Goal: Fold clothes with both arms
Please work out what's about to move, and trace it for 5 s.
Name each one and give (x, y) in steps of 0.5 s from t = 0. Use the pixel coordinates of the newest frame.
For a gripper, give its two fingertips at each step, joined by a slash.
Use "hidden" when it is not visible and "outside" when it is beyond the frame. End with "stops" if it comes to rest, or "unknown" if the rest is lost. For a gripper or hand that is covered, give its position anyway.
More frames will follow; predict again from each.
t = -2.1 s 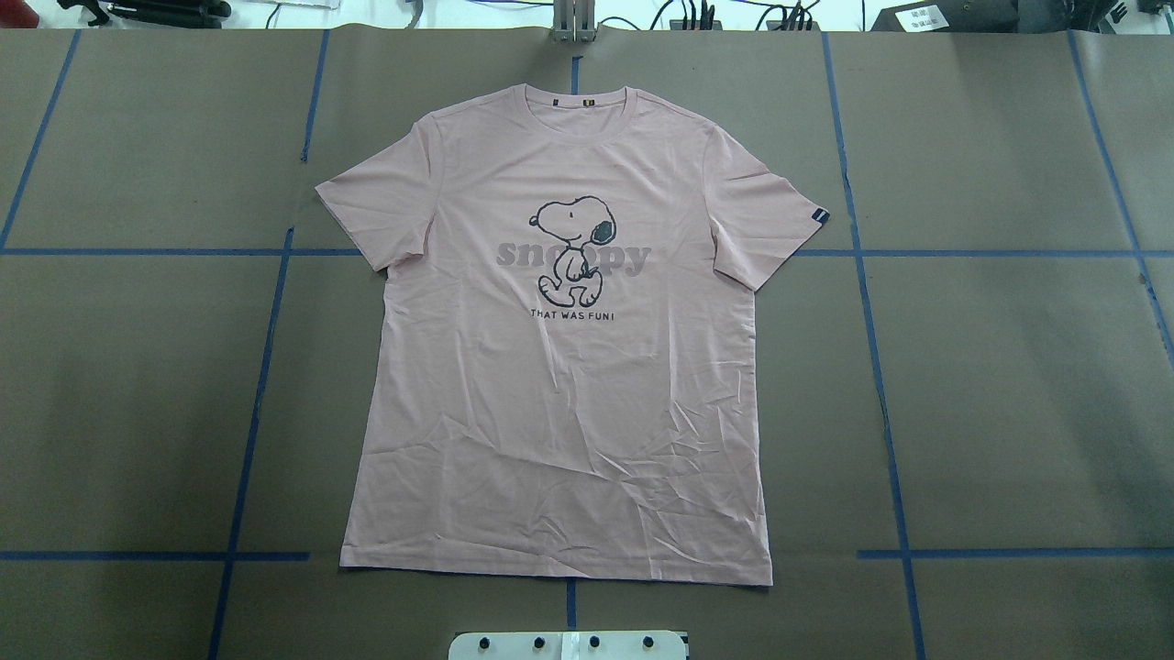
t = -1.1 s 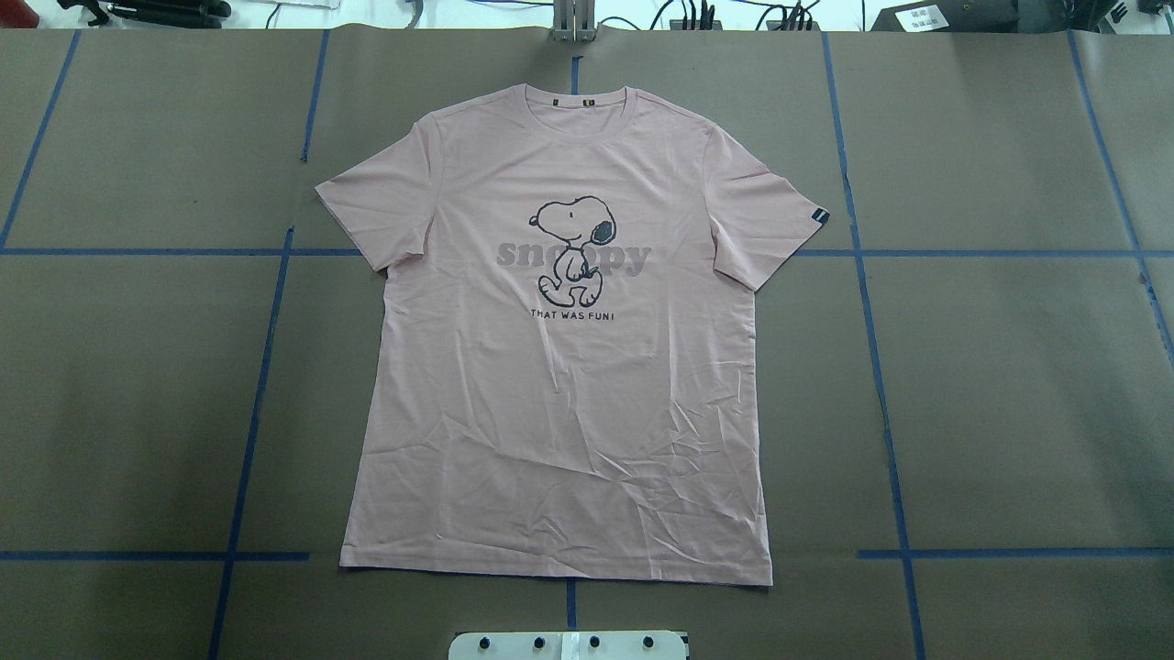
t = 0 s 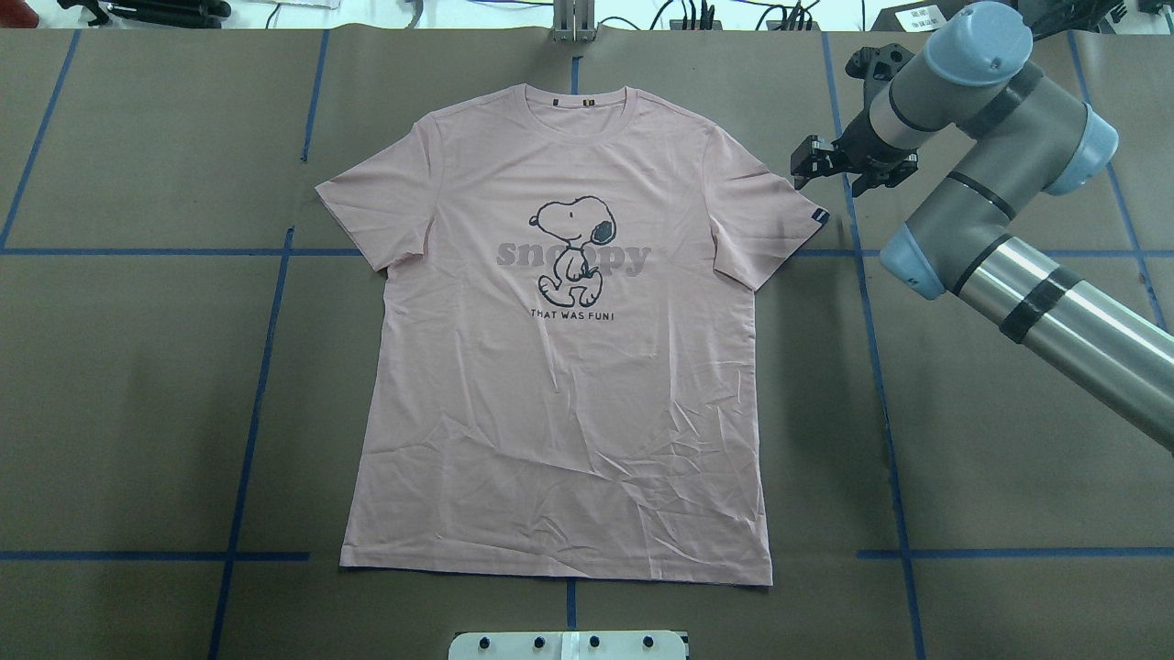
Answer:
robot's left gripper: outside outside outside outside outside outside outside outside outside outside (136, 198)/(195, 202)
robot's right gripper: (798, 187)/(853, 193) (789, 182)/(831, 190) (793, 193)/(834, 201) (795, 200)/(836, 208) (799, 207)/(836, 214) (816, 215)/(817, 216) (786, 202)/(787, 202) (710, 194)/(712, 194) (676, 196)/(682, 197) (645, 183)/(693, 190) (652, 201)/(714, 211)

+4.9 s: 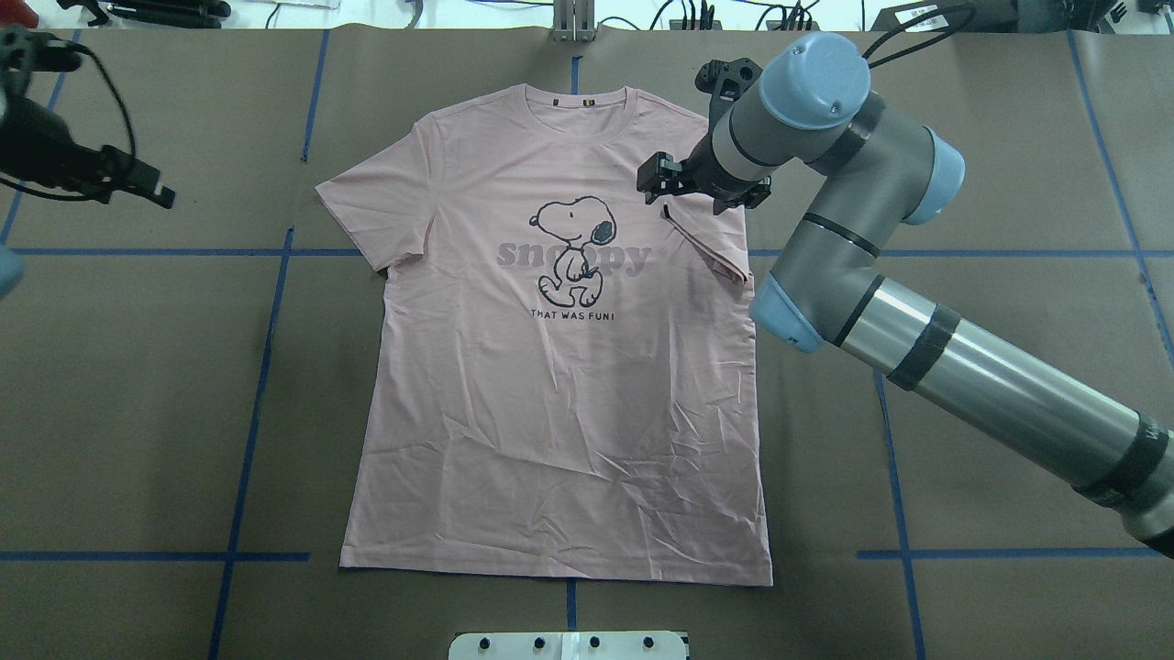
robot's left gripper: (114, 198)/(171, 203) (258, 198)/(314, 199) (313, 193)/(354, 195) (323, 190)/(333, 191) (342, 167)/(344, 167) (410, 181)/(411, 181) (442, 178)/(444, 178) (449, 167)/(451, 167) (443, 165)/(469, 163) (431, 215)/(477, 210) (406, 257)/(453, 251)
robot's right gripper: (650, 199)/(712, 208) (679, 213)/(741, 224) (701, 223)/(763, 235) (703, 224)/(765, 236) (704, 225)/(766, 236) (703, 230)/(765, 241) (703, 236)/(764, 246) (700, 238)/(762, 248) (696, 245)/(757, 254) (640, 311)/(703, 333) (668, 466)/(733, 500)

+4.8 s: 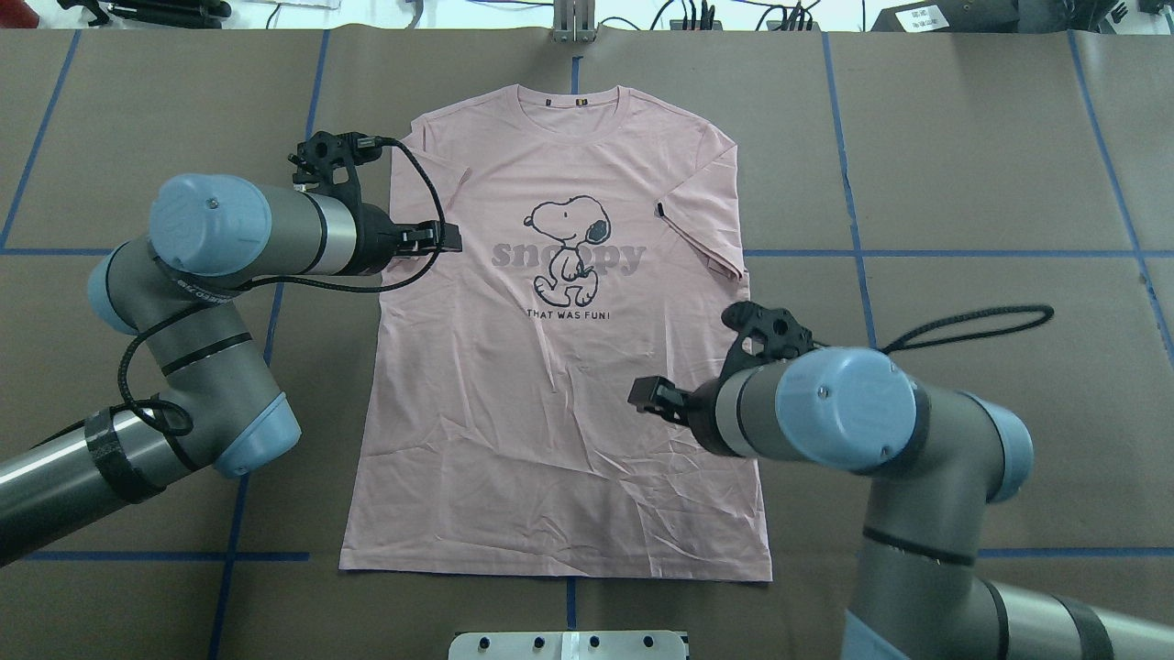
robot's left gripper: (412, 249)/(460, 243) (404, 260)/(452, 254) (406, 259)/(454, 254) (406, 260)/(453, 254) (406, 260)/(454, 254) (401, 305)/(453, 292) (320, 474)/(373, 454) (310, 564)/(363, 543) (327, 588)/(379, 569) (329, 582)/(377, 564) (332, 568)/(373, 553)
robot's right gripper: (645, 407)/(711, 437) (708, 520)/(769, 555) (719, 544)/(776, 578) (727, 549)/(774, 577) (741, 558)/(756, 568) (735, 560)/(737, 561) stops

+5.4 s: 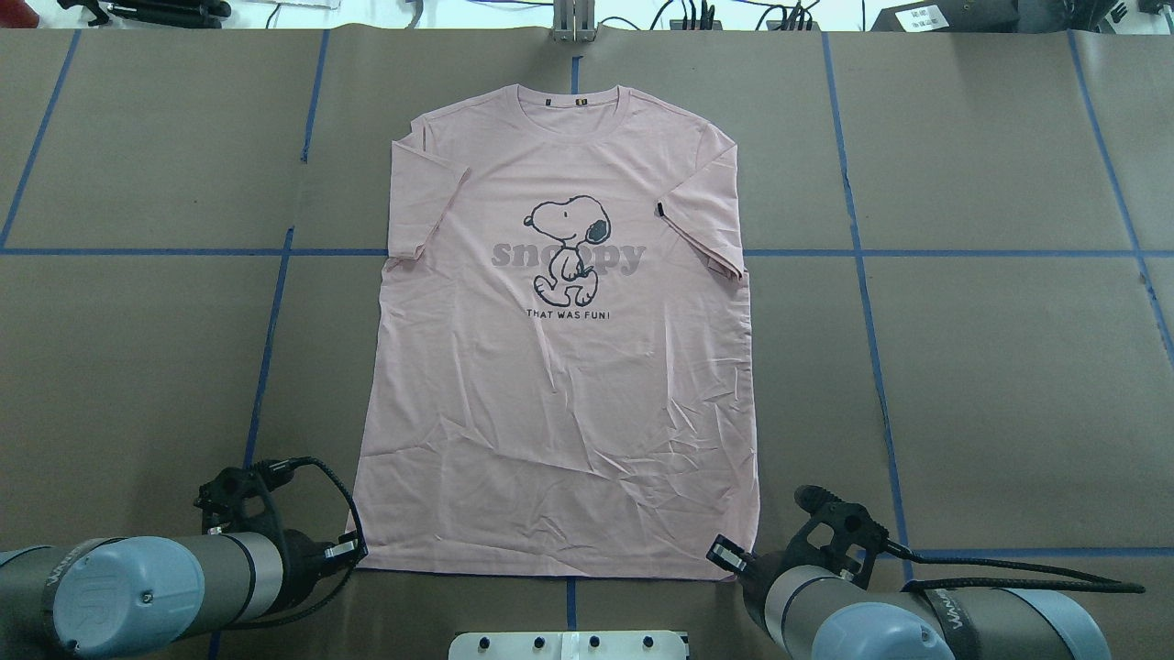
pink Snoopy T-shirt: (563, 339) (563, 339) (572, 365) (579, 367) (576, 301) (571, 269) (570, 262) (569, 257) (569, 252) (575, 246) (576, 244)
robot's left gripper: (353, 555)/(355, 554) (365, 551)/(367, 550) (380, 577)/(381, 576) (392, 563)/(393, 562) (375, 399)/(376, 398) (361, 245)/(363, 244) (353, 202)/(355, 201) (362, 194)/(363, 193) (346, 203)/(347, 202) stops
robot's right gripper: (738, 559)/(739, 560) (736, 560)/(738, 561) (773, 585)/(775, 586) (797, 558)/(799, 559) (787, 418)/(788, 419) (772, 275)/(774, 276) (768, 192)/(769, 193) (765, 199)/(766, 200) (790, 217)/(791, 218) (811, 200)/(812, 201) (794, 189)/(796, 190)

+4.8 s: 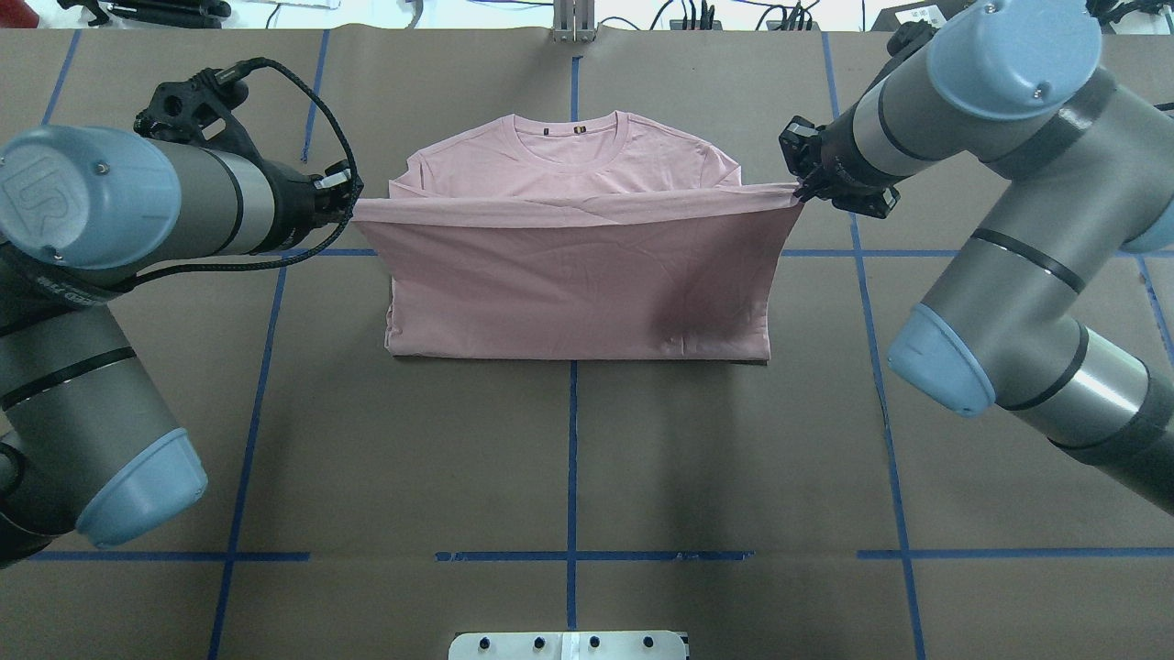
robot's left gripper: (343, 209)/(344, 208) (350, 204)/(352, 204) (382, 183)/(383, 182) (388, 166)/(389, 165) (389, 140)/(390, 140) (377, 148)/(378, 148) (387, 149)/(388, 149) (385, 150)/(392, 148) (395, 149)/(407, 144) (399, 152)/(411, 146) (408, 146)/(420, 140)
robot's right gripper: (802, 193)/(804, 194) (787, 182)/(788, 183) (757, 164)/(758, 165) (748, 158)/(750, 158) (749, 162)/(750, 163) (737, 160)/(739, 160) (727, 161)/(728, 162) (723, 155)/(732, 160) (716, 153)/(753, 175) (729, 241)/(782, 279) (738, 304)/(785, 340)

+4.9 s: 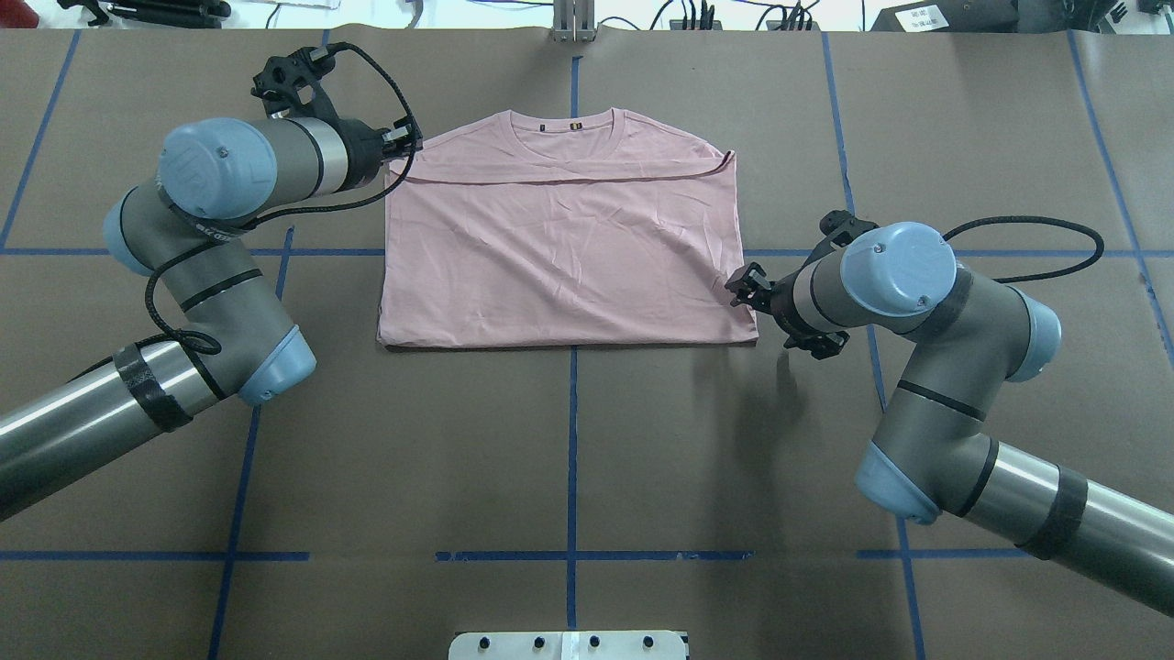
pink Snoopy T-shirt: (565, 235) (565, 235) (566, 236) (567, 239) (570, 245) (611, 313) (652, 382) (673, 416) stops
robot's left gripper: (407, 147)/(419, 141) (411, 142)/(423, 135) (411, 138)/(423, 131) (406, 142)/(417, 136) (405, 145)/(417, 138) (412, 147)/(425, 139) (443, 171)/(456, 161) (462, 320)/(481, 306) (456, 423)/(484, 406) (445, 409)/(470, 394) (444, 401)/(468, 388)
robot's right gripper: (738, 302)/(786, 339) (742, 317)/(770, 339) (735, 327)/(763, 348) (745, 339)/(746, 340) (759, 351)/(760, 352) (809, 497)/(810, 497) (791, 634)/(813, 654) (772, 415)/(828, 482) (851, 245)/(898, 310) (879, 203)/(923, 270) (885, 204)/(929, 271)

